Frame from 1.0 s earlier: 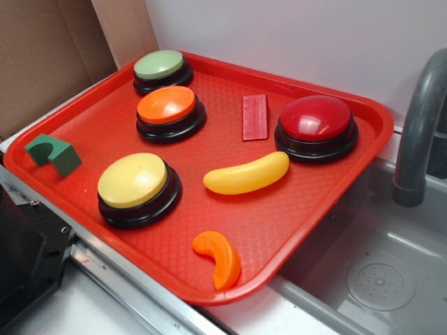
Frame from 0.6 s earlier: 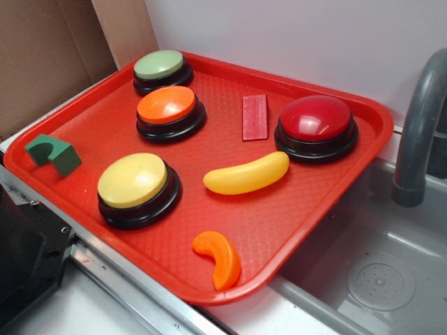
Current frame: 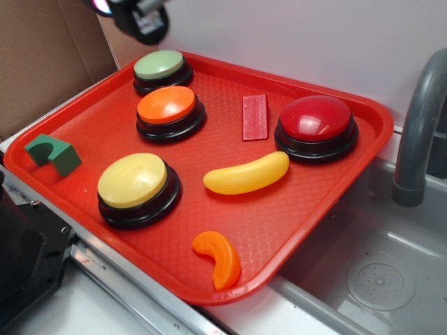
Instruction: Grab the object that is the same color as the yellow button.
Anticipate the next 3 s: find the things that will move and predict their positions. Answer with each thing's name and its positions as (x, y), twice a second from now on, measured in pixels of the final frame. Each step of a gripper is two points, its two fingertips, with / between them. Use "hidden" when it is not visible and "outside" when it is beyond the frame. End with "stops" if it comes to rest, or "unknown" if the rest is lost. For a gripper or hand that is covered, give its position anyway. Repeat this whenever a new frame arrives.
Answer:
yellow toy banana: (247, 175) (247, 175) (247, 175) (247, 175) (247, 175) (234, 160) (160, 68)
robot's right gripper: (126, 26)/(157, 48) (201, 100)/(237, 132) (212, 149)/(244, 187) (221, 168)/(250, 209) (247, 180)/(269, 215) (249, 181)/(264, 207) (177, 89)/(192, 113)

